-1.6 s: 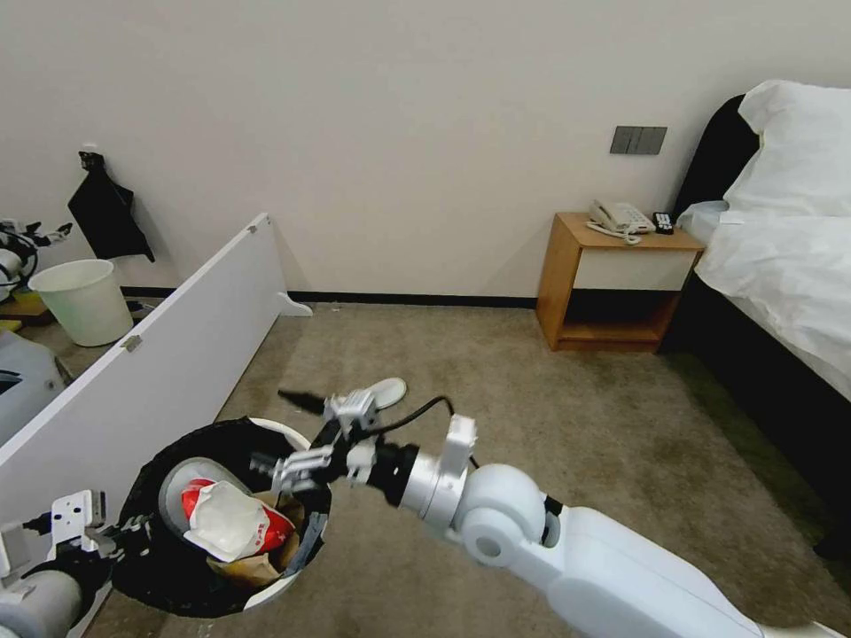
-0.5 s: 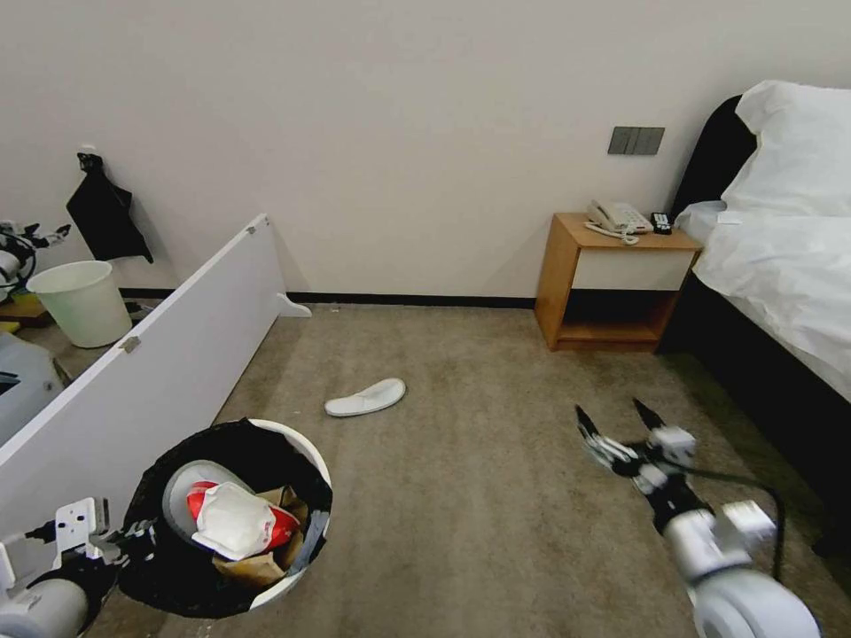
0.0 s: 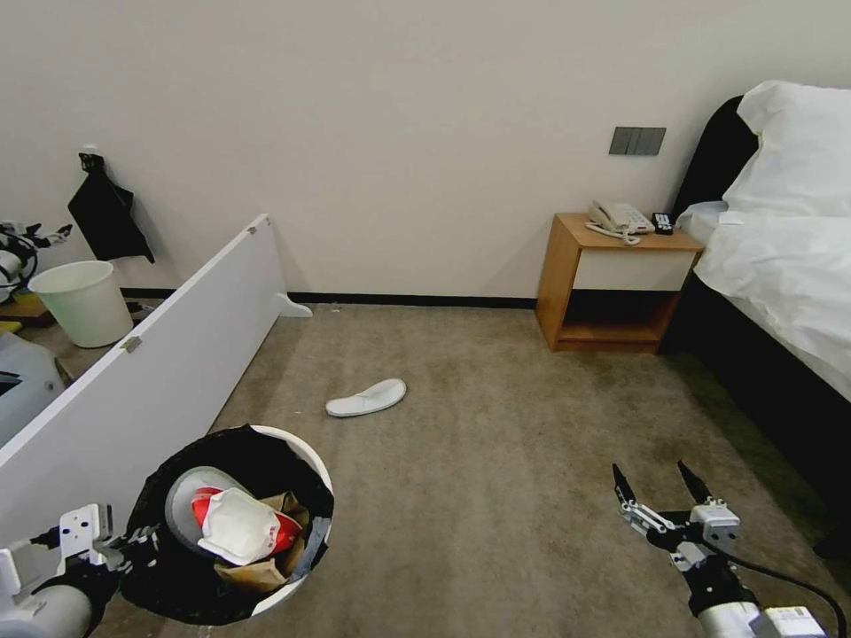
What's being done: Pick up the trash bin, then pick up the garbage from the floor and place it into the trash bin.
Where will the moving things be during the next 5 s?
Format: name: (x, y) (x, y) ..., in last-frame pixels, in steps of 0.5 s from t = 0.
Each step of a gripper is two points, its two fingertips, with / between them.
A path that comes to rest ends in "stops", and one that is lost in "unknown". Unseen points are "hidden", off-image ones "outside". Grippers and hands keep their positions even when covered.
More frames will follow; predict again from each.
white slipper: (366, 397) (365, 407) (364, 417) (362, 427) (360, 445) (356, 465) (353, 490) (348, 517) (344, 547) (342, 572) (342, 572)
robot's right gripper: (682, 470)/(616, 471) (676, 469)/(610, 473) (670, 472)/(605, 477) (665, 473)/(601, 479) (662, 472)/(598, 479) (660, 472)/(596, 479) (659, 471)/(596, 478) (656, 471)/(594, 478) (653, 470)/(591, 478) (647, 471)/(586, 479) (645, 472)/(584, 481)

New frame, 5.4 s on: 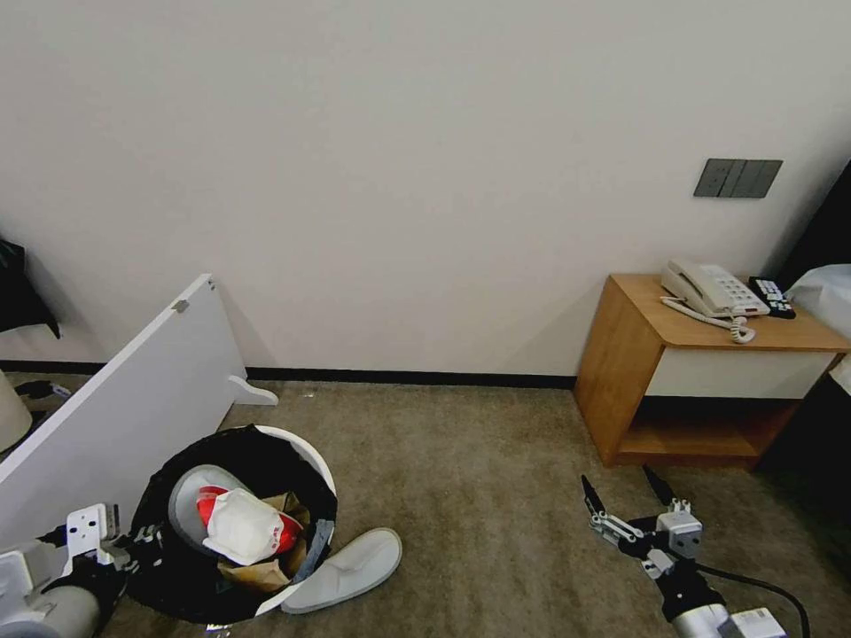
white slipper: (342, 572) (366, 567) (390, 562) (406, 559) (415, 559) stops
robot's right gripper: (646, 473)/(585, 482) (647, 473)/(585, 482) (645, 473)/(584, 482) (645, 473)/(584, 482) (643, 471)/(583, 481) (583, 449)/(536, 475) (479, 473)/(450, 514) (430, 508)/(408, 557) (428, 532)/(408, 581) (430, 542)/(410, 589) (445, 540)/(425, 586)

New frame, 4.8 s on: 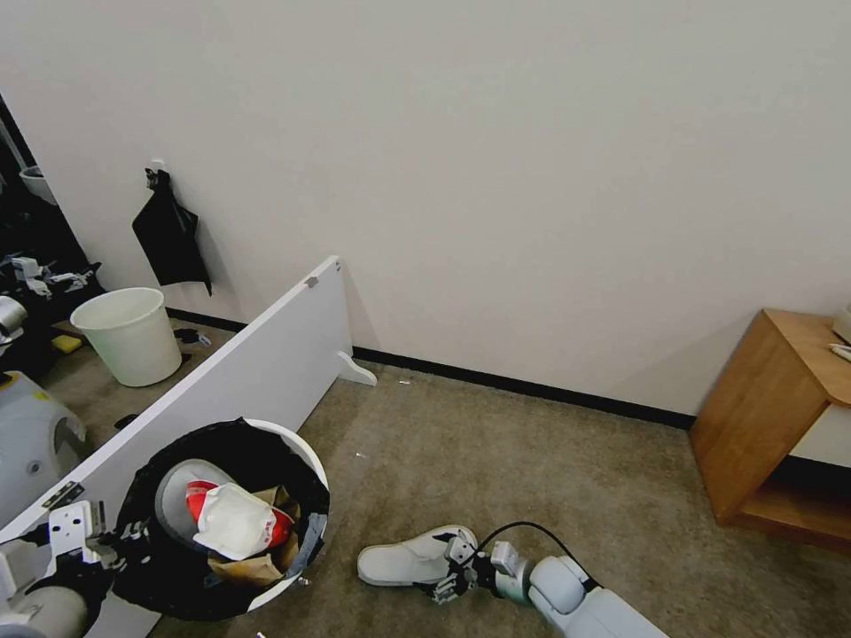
white trash bin with black liner: (222, 518) (222, 517) (222, 518) (222, 516) (222, 514) (222, 513) (222, 513) (223, 513) (226, 514) (258, 522) (302, 528)
white slipper: (419, 558) (419, 558) (419, 558) (419, 558) (419, 558) (419, 558) (419, 557) (424, 549) (422, 524) (479, 409) (483, 339)
robot's left gripper: (146, 514)/(148, 514) (146, 513)/(149, 512) (146, 513)/(148, 513) (146, 512)/(148, 511) (146, 510)/(149, 509) (146, 508)/(148, 508) (147, 508)/(149, 508) (148, 508)/(150, 508) (151, 509)/(154, 508) (189, 508)/(191, 508) (236, 507)/(238, 506)
robot's right gripper: (439, 540)/(419, 586) (447, 542)/(427, 586) (451, 531)/(431, 574) (450, 530)/(430, 573) (446, 527)/(427, 570) (445, 531)/(427, 573) (442, 544)/(433, 565) (441, 554)/(441, 554) (439, 532)/(439, 532) (499, 420)/(499, 420) (497, 364)/(497, 364)

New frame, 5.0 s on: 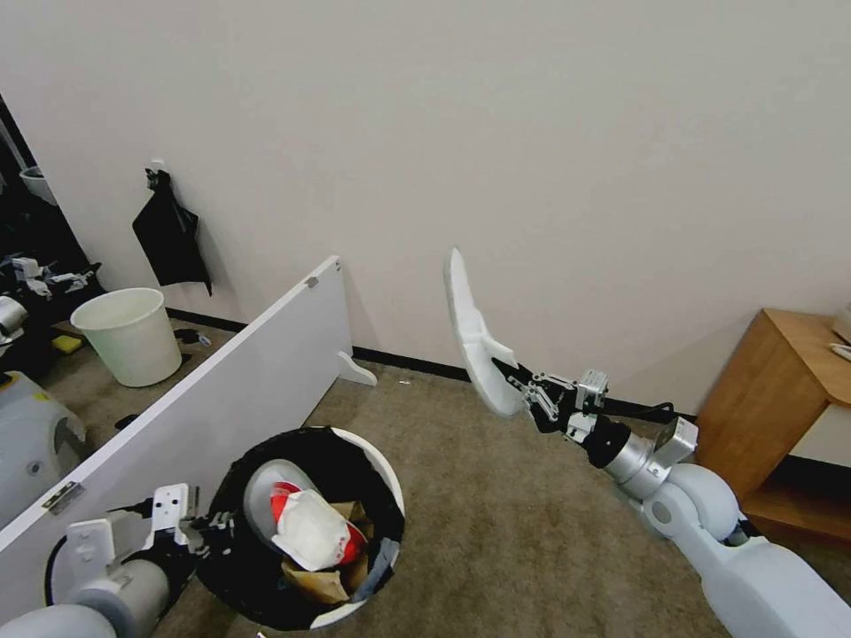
white trash bin with black liner: (302, 528) (314, 536) (307, 532) (308, 530) (308, 533) (307, 536) (307, 539) (306, 537) (308, 538) stops
white slipper: (483, 339) (415, 340) (307, 376) (281, 433) (289, 462) (298, 485) (306, 484) (301, 485) (303, 486) (301, 497) (296, 521)
robot's right gripper: (497, 364)/(497, 364) (433, 370)/(433, 370) (339, 413)/(339, 413) (318, 466)/(318, 466) (323, 495)/(323, 495) (335, 500)/(335, 501) (341, 500)/(341, 500) (337, 499)/(337, 499) (337, 501)/(337, 501) (341, 501)/(339, 509) (350, 485)/(336, 526)

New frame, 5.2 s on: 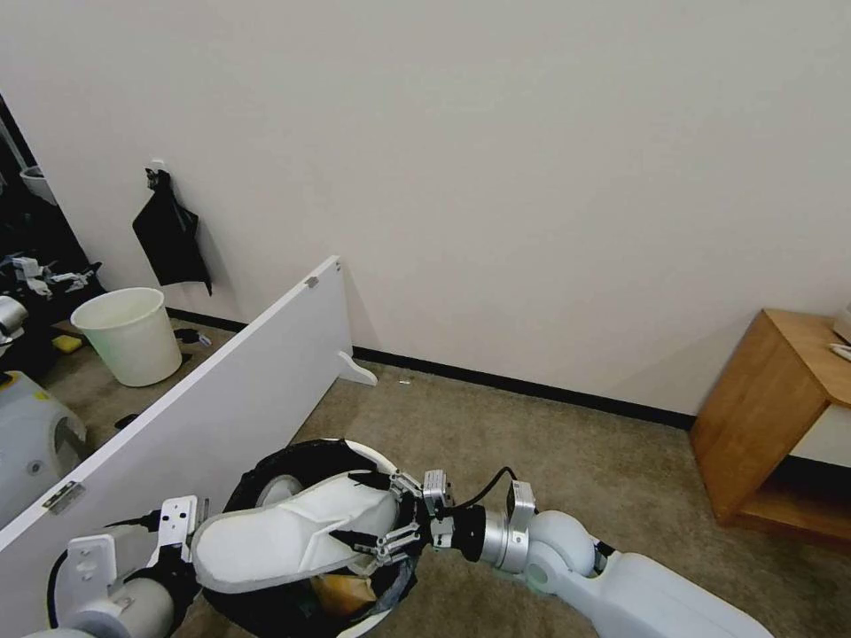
white trash bin with black liner: (311, 544) (318, 553) (313, 562) (309, 562) (307, 560) (306, 557) (305, 554) (305, 550) (308, 543) (311, 533) (306, 521)
white slipper: (295, 533) (300, 541) (293, 547) (290, 549) (289, 550) (288, 548) (286, 544) (285, 540) (288, 534) (290, 524) (283, 513)
robot's left gripper: (245, 518)/(247, 518) (249, 537)/(251, 537) (242, 547)/(244, 546) (240, 541)/(243, 540) (239, 542)/(241, 542) (238, 544)/(240, 543) (238, 545)/(240, 545) (236, 537)/(238, 537) (240, 525)/(242, 525) (243, 514)/(245, 513) (237, 499)/(239, 498)
robot's right gripper: (354, 481)/(337, 535) (358, 479)/(339, 539) (361, 478)/(341, 537) (366, 476)/(347, 536) (367, 476)/(348, 538) (373, 481)/(356, 544) (381, 482)/(365, 546) (449, 419)/(422, 466) (647, 377)/(586, 388) (686, 411)/(614, 420) (679, 427)/(607, 440)

